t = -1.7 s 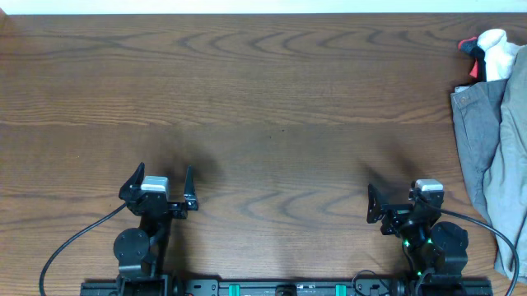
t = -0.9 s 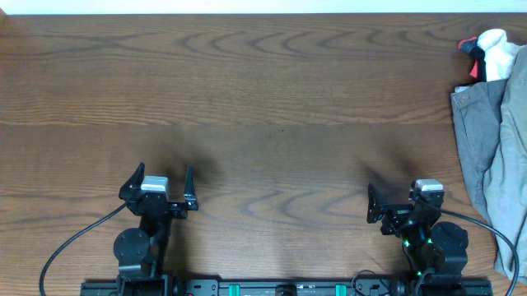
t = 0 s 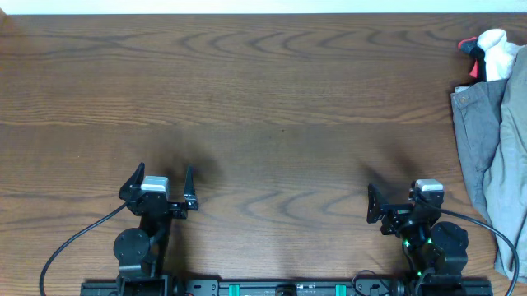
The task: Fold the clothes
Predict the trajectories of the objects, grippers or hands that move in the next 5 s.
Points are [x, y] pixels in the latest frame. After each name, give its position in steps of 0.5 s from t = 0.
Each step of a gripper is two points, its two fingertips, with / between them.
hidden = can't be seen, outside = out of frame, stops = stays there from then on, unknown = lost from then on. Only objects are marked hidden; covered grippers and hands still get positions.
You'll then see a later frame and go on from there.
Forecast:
robot's left gripper: [145, 165]/[190, 168] [145, 165]/[190, 168] [145, 165]/[190, 168] [145, 165]/[190, 168] [145, 165]/[190, 168] [145, 165]/[190, 168] [145, 165]/[190, 168] [149, 165]/[192, 168] [179, 166]/[214, 175] [180, 143]/[215, 143] [180, 131]/[215, 126]
robot's right gripper: [370, 185]/[410, 183] [370, 185]/[410, 183] [370, 185]/[410, 183] [370, 185]/[410, 183] [370, 185]/[410, 183] [370, 185]/[410, 183] [370, 185]/[410, 183] [372, 179]/[411, 177] [360, 178]/[393, 169] [381, 149]/[423, 156] [419, 89]/[457, 104]

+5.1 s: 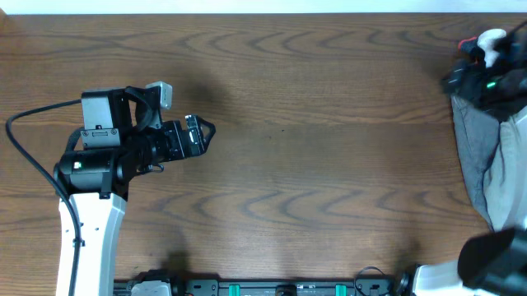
khaki-green shorts: [514, 171] [514, 171] [513, 165] [513, 159] [411, 132] [347, 145] [333, 150] [326, 149] [319, 148] [315, 158] [311, 162]
robot's left gripper: [178, 133]/[214, 127] [172, 137]/[209, 131] [172, 137]/[209, 131] [172, 137]/[209, 131] [148, 105]/[194, 106] [108, 116]/[164, 114] [138, 126]/[184, 122] [140, 133]/[185, 129] [125, 131]/[174, 128] [104, 122]/[159, 118] [79, 111]/[141, 106]
robot's right gripper: [444, 81]/[480, 99] outside outside outside [391, 24]/[391, 24] [240, 105]/[254, 96] [311, 78]/[338, 74] [275, 138]/[283, 133] [238, 199]/[243, 190] [241, 240]/[240, 223] [234, 215]/[234, 191]

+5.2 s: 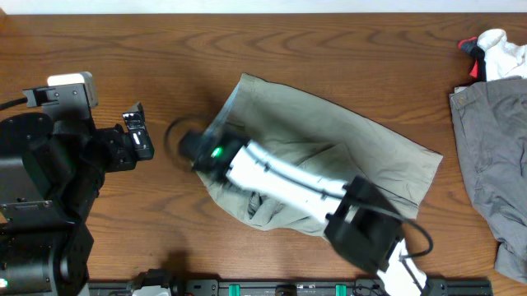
khaki-green shorts: [310, 162] [310, 162] [310, 162] [308, 153] [300, 118] [300, 117] [300, 117] [300, 116] [301, 114] [304, 119] [306, 124]
robot's left gripper: [78, 110]/[140, 105] [97, 111]/[153, 106] [138, 118]/[184, 114] [137, 114]/[183, 110] [137, 114]/[183, 109] [137, 113]/[183, 109] [137, 113]/[183, 109] [137, 113]/[183, 109] [138, 119]/[184, 114] [138, 123]/[184, 118] [155, 112]/[199, 112]
robot's right gripper: [250, 181]/[256, 162] [296, 126]/[315, 116] [323, 122]/[335, 120] [317, 113]/[317, 113] [308, 63]/[315, 66] [331, 74]/[348, 78] [329, 94]/[329, 94] [376, 96]/[376, 96] [390, 94]/[390, 94] [393, 141]/[394, 141] [358, 158]/[378, 160]

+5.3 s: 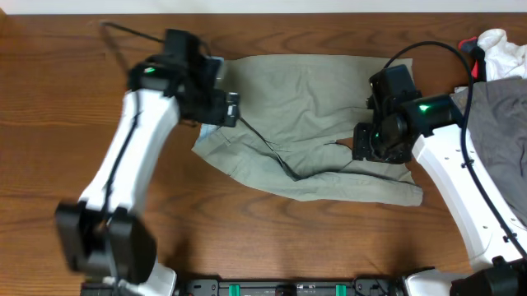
robot's left gripper: [202, 109]/[239, 115] [214, 128]/[247, 134] [208, 151]/[242, 155] [197, 180]/[235, 181] [206, 133]/[241, 137] [206, 133]/[241, 135] [217, 138]/[232, 140] [212, 171]/[213, 171] [201, 192]/[202, 192] [198, 166]/[210, 166] [206, 139]/[230, 142]
robot's right gripper: [354, 151]/[376, 154] [359, 149]/[380, 153] [361, 150]/[379, 153] [362, 152]/[379, 154] [363, 151]/[383, 154] [363, 151]/[383, 154] [364, 151]/[382, 154] [365, 153]/[382, 156] [367, 151]/[390, 155] [379, 161]/[409, 170] [388, 175]/[413, 188]

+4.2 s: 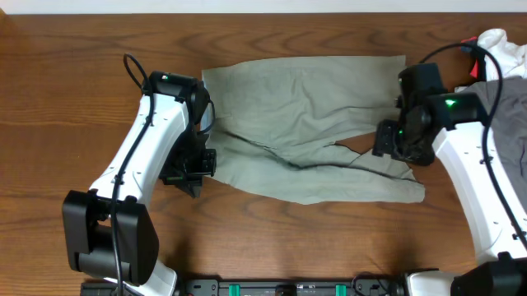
khaki-green shorts: [303, 130] [303, 130] [303, 130] [298, 136] [294, 142] [291, 147] [288, 156] [288, 156] [287, 155] [289, 147] [293, 127]
robot's left gripper: [197, 196]/[198, 196] [198, 142]/[223, 144] [213, 141]/[227, 143] [206, 176]/[207, 176] [198, 206]/[199, 206] [196, 203]/[197, 203] [190, 205]/[193, 205] [194, 194]/[195, 194] [192, 188]/[193, 187] [192, 176]/[209, 175] [197, 147]/[217, 146]
robot's right gripper: [376, 150]/[403, 156] [385, 173]/[410, 184] [388, 175]/[412, 188] [387, 174]/[413, 188] [389, 179]/[409, 189] [384, 219]/[384, 219] [370, 184]/[370, 184] [354, 134]/[354, 134] [331, 111]/[331, 111] [326, 75]/[326, 75] [349, 47]/[349, 47]

